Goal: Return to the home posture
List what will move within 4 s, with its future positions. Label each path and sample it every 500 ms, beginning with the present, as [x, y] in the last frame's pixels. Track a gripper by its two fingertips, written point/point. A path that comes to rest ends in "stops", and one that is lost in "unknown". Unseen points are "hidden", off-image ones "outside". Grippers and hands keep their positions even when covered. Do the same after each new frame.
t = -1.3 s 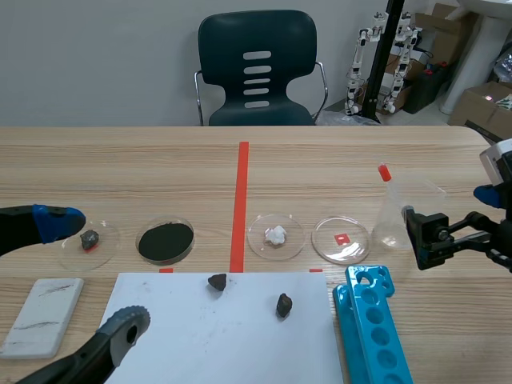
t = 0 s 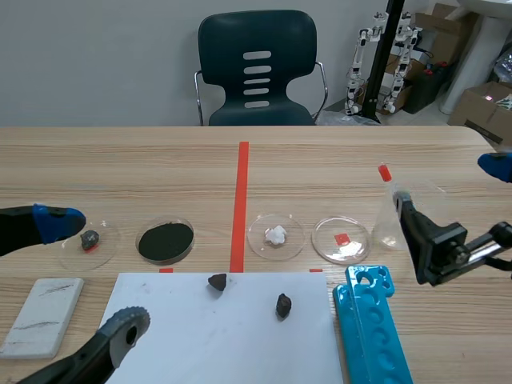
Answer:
robot's right gripper: [405, 196]/[486, 162] [435, 298]/[506, 215] [452, 299]/outside [450, 300]/outside [450, 300]/outside [450, 300]/outside [446, 311]/outside stops

